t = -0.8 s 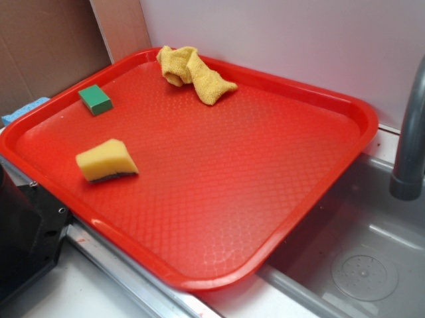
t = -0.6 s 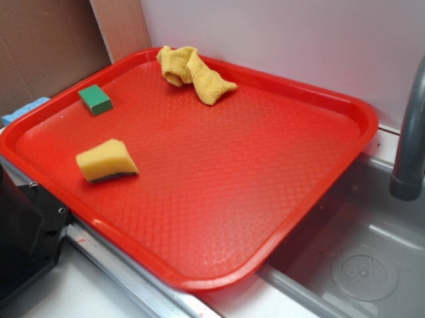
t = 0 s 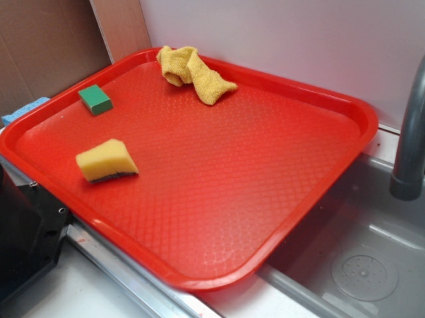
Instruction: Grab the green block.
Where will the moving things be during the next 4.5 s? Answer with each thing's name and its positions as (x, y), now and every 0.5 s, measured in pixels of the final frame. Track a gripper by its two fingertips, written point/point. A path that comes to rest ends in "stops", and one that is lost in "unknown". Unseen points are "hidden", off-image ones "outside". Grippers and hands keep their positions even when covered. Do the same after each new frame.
green block: (96, 100) (96, 100) (96, 100) (96, 100) (96, 100) (95, 99) (94, 98) (102, 77) (115, 42) (123, 13)
robot's right gripper: outside (2, 18)/outside (38, 44)/(87, 22) (61, 69)/(105, 50) (66, 94)/(107, 77) (73, 108)/(111, 92) (80, 108)/(107, 96) (83, 81)/(116, 77) (108, 53)/(143, 53) (129, 13)/(166, 12)

